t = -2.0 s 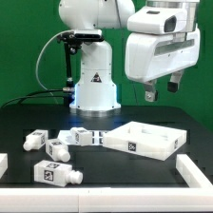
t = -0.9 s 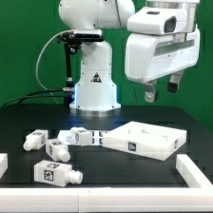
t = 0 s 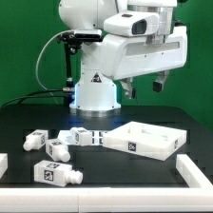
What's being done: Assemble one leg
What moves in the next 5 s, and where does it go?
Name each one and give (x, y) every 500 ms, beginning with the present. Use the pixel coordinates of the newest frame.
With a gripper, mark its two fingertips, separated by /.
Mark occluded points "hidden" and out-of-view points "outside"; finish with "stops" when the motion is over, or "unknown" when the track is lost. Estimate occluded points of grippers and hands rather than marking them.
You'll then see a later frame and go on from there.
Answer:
white square tabletop: (146, 140) (146, 140) (146, 140) (145, 140) (144, 141) (147, 133) (154, 114) (152, 121) (143, 130) (138, 142) (142, 154)
gripper: (132, 97)/(156, 92) (134, 123)/(148, 116) (133, 131)/(147, 124) (126, 157)/(140, 148) (130, 155)/(136, 151) (131, 149)/(132, 148) (127, 121)/(129, 121) (122, 127)/(124, 126) (93, 134)/(95, 134) (96, 150)/(98, 150) (97, 156)/(100, 155)

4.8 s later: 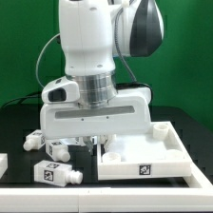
white square tabletop: (142, 151) (143, 159) (147, 173) (148, 174) stops
gripper: (97, 155)/(100, 155) (99, 166)/(102, 166) (100, 179)/(103, 179) (100, 180)/(103, 179) (100, 180)/(103, 180) (92, 146)/(120, 145) (87, 146)/(120, 142) (94, 123)/(123, 122) (89, 124)/(117, 124) (83, 126)/(110, 126) (73, 128)/(98, 127)

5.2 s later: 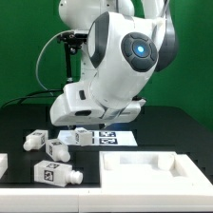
white table leg: (82, 136) (82, 136) (84, 136) (103, 129) (122, 122) (130, 119) (160, 122) (171, 127) (175, 143) (184, 152) (183, 161)
gripper: (73, 129)/(98, 127) (72, 136)/(96, 135) (79, 136)/(90, 135) (102, 122)/(114, 122) (106, 126)/(119, 125) (123, 112)/(138, 111) (146, 113)/(162, 113) (164, 118)/(180, 117) (168, 133)/(184, 132) (176, 142)/(192, 141) (175, 151)/(190, 150)

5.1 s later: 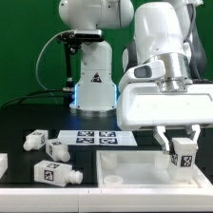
gripper: (174, 153)/(189, 152) (170, 155)/(192, 154) (170, 150)/(204, 146) (171, 156)/(206, 152) (179, 155)/(196, 154) (174, 155)/(191, 157) (176, 154)/(190, 157) (167, 153)/(206, 151) (168, 155)/(202, 150) (182, 154)/(196, 151) (177, 154)/(195, 154)

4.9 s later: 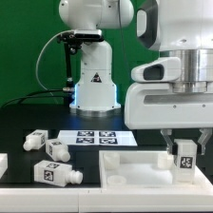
gripper: (178, 154)/(195, 154) (176, 153)/(191, 156) (172, 152)/(205, 155) (167, 155)/(205, 153) (173, 160)/(194, 156) (174, 159)/(192, 159) (175, 158)/(189, 161) (174, 157)/(189, 161) (171, 154)/(210, 155) (163, 164)/(198, 158) (172, 162)/(190, 160)

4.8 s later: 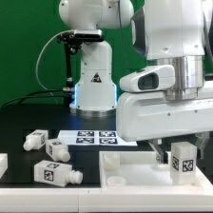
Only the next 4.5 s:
white square tabletop: (148, 175) (147, 175) (148, 175) (148, 175) (148, 175) (147, 175) (144, 174) (138, 172) (133, 171) (133, 171)
white table leg: (183, 166) (181, 167) (184, 166) (185, 166) (184, 166) (182, 167) (179, 167) (172, 166) (164, 165) (164, 165)
gripper: (166, 163)/(195, 159) (173, 162)/(191, 162) (180, 158)/(192, 162) (176, 157)/(195, 163) (166, 154)/(205, 158) (160, 158)/(195, 153) (170, 156)/(187, 155) (169, 154)/(185, 157) (158, 153)/(174, 157) (159, 136)/(193, 143)

